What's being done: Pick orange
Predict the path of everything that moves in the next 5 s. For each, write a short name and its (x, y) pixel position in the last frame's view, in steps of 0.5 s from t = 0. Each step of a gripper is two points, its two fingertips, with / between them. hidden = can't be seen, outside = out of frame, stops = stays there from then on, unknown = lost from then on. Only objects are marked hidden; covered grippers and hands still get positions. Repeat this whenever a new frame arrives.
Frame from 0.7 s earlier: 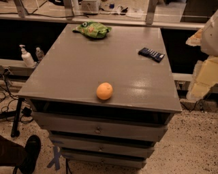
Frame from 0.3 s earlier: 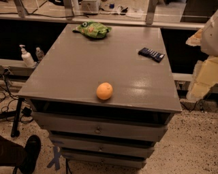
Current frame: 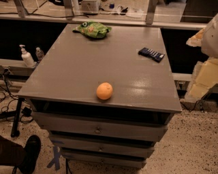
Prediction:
robot gripper: (187, 43)/(189, 100) (170, 46)/(165, 98) (149, 47)/(140, 92) (148, 45)/(138, 91) (143, 46)/(133, 91) (135, 49)/(127, 92) (126, 56)/(120, 97) (118, 64)/(112, 102) (111, 67)/(106, 103) (106, 71)/(101, 100) (105, 75)/(100, 96)

